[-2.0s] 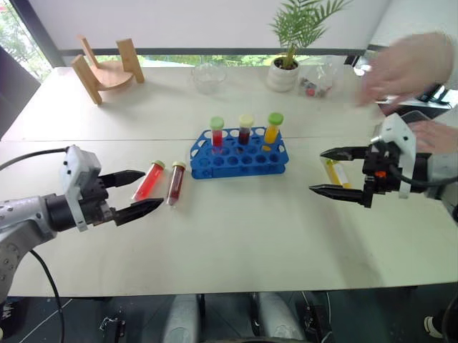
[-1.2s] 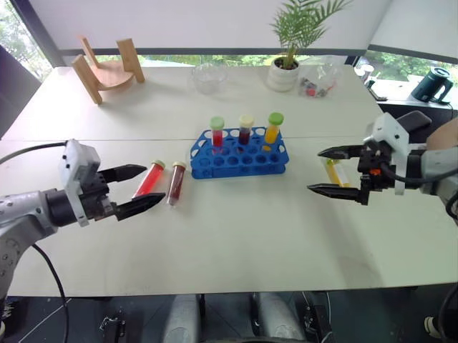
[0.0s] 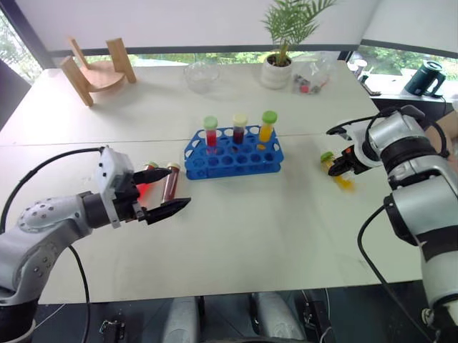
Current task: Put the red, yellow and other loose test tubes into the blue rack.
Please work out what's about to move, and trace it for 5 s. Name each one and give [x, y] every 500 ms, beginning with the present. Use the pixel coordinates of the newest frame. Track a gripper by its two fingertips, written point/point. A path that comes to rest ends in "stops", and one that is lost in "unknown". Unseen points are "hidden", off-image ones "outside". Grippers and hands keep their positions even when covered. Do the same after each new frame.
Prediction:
yellow test tube with green cap: [338, 171] [305, 116] [281, 122] [272, 136] [273, 142] [277, 149] [276, 149] [280, 149] stops
dark brown test tube with cream cap: [170, 185] [169, 186] [169, 185] [170, 185] [171, 185] [173, 184] [172, 184] [176, 184] [168, 174] [230, 127] [253, 136]
red test tube with green cap: [143, 183] [142, 184] [144, 183] [144, 183] [145, 183] [147, 183] [145, 186] [149, 185] [147, 185] [154, 181] [150, 181]
left gripper: [172, 171]/[191, 199] [170, 166]/[190, 194] [168, 158]/[188, 187] [169, 159]/[188, 188] [165, 159]/[186, 186] [162, 164]/[184, 181] [166, 176]/[185, 181] [172, 178]/[188, 182] [172, 166]/[180, 170] [232, 114]/[243, 122] [250, 128]/[263, 136]
right gripper: [336, 161]/[329, 174] [302, 113]/[296, 119] [288, 117]/[272, 120] [281, 132]/[264, 135] [284, 139]/[265, 148] [291, 143]/[274, 168] [288, 139]/[283, 178] [286, 142]/[281, 181] [296, 144]/[288, 181] [296, 148]/[280, 181] [300, 147]/[280, 179]

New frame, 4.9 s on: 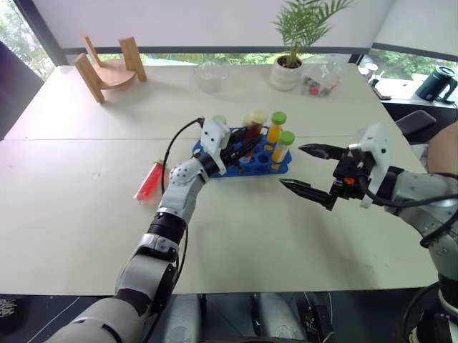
dark brown test tube with cream cap: [253, 136] [254, 138] [253, 139] [251, 145] [247, 151] stops
red test tube with green cap: [150, 181] [150, 181] [150, 181] [149, 181] [148, 182] [148, 182] [151, 180] [175, 158] [220, 138] [225, 137] [220, 146]
left gripper: [249, 128]/[263, 136] [252, 130]/[266, 138] [249, 131]/[263, 139] [246, 137]/[262, 148] [226, 145]/[249, 168] [156, 168]/[175, 178] [150, 175]/[167, 180] [175, 154]/[184, 158] [216, 133]/[229, 138] [219, 132]/[234, 137] [214, 134]/[237, 147]
right gripper: [298, 147]/[279, 179] [304, 148]/[282, 179] [303, 147]/[281, 179] [301, 148]/[279, 180] [300, 147]/[278, 178] [289, 144]/[272, 179] [289, 144]/[272, 179] [293, 143]/[276, 178] [293, 141]/[274, 174] stops

